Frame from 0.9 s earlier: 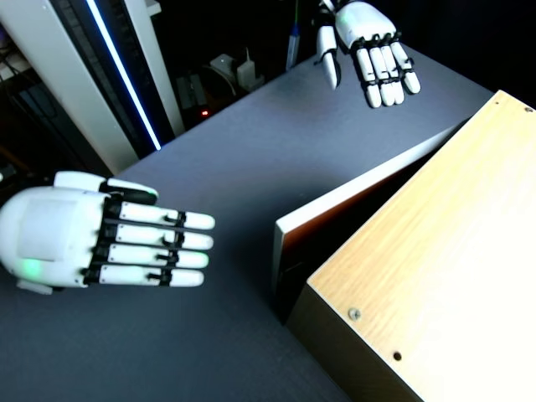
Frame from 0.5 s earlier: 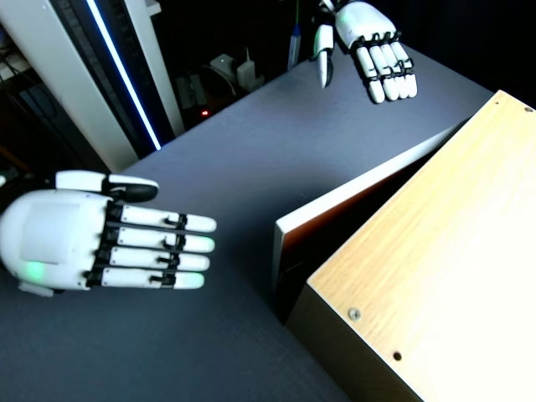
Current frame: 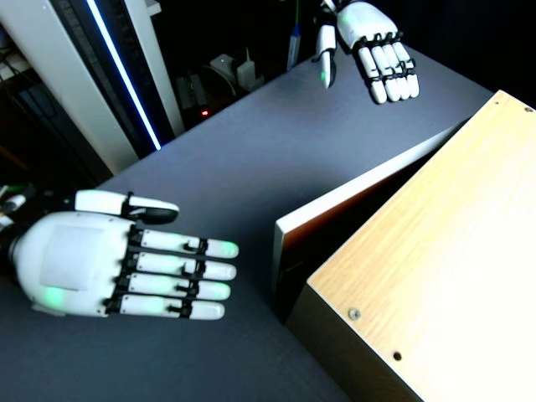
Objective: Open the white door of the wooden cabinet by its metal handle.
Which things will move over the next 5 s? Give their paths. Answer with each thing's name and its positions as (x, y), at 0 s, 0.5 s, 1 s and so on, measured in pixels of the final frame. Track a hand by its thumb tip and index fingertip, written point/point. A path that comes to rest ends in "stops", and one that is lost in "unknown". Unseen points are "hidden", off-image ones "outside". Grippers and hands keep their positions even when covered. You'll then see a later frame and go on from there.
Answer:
white cabinet door with brown inner face: (353, 214) (353, 214) (352, 213) (352, 213) (348, 204) (342, 191) (338, 179) (336, 168) (336, 164) (337, 156) (342, 144)
left robot hand: (178, 212)/(237, 250) (196, 221)/(257, 273) (214, 229)/(277, 292) (220, 222)/(284, 282) (225, 209)/(291, 257) (219, 196)/(289, 225) (210, 175)/(282, 198) (206, 147)/(280, 172) (202, 138)/(275, 155) (200, 125)/(271, 133) (205, 105)/(277, 106)
right robot hand: (327, 88)/(382, 103) (326, 88)/(380, 103) (326, 90)/(378, 105) (326, 90)/(377, 105) (326, 90)/(377, 104) (326, 90)/(376, 104) (327, 90)/(377, 103) (328, 89)/(379, 102) (331, 86)/(382, 97) (334, 80)/(387, 87) (325, 74)/(388, 83)

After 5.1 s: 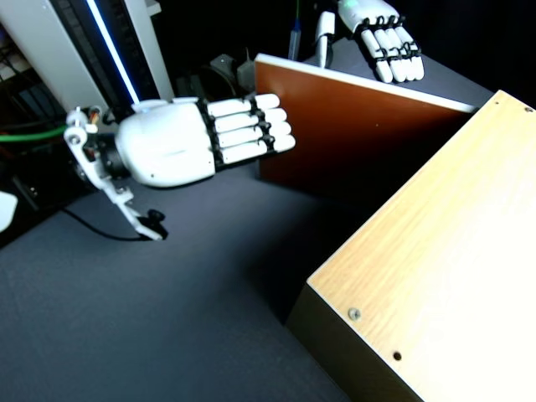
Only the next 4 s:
white cabinet door with brown inner face: (343, 142) (351, 131) (353, 129) (359, 123) (364, 120) (368, 117) stops
left robot hand: (206, 101)/(279, 100) (218, 89)/(282, 83) (225, 84)/(290, 75) (235, 67)/(297, 51) (243, 56)/(302, 35) (251, 46)/(307, 19) (228, 72)/(285, 58) (204, 98)/(262, 97) (180, 124)/(240, 137)
right robot hand: (322, 73)/(388, 82) (339, 66)/(389, 80) (367, 68)/(418, 78) (379, 61)/(433, 63) (376, 57)/(429, 64) (374, 52)/(425, 65) (367, 45)/(421, 56) (360, 39)/(417, 46) (353, 32)/(413, 36)

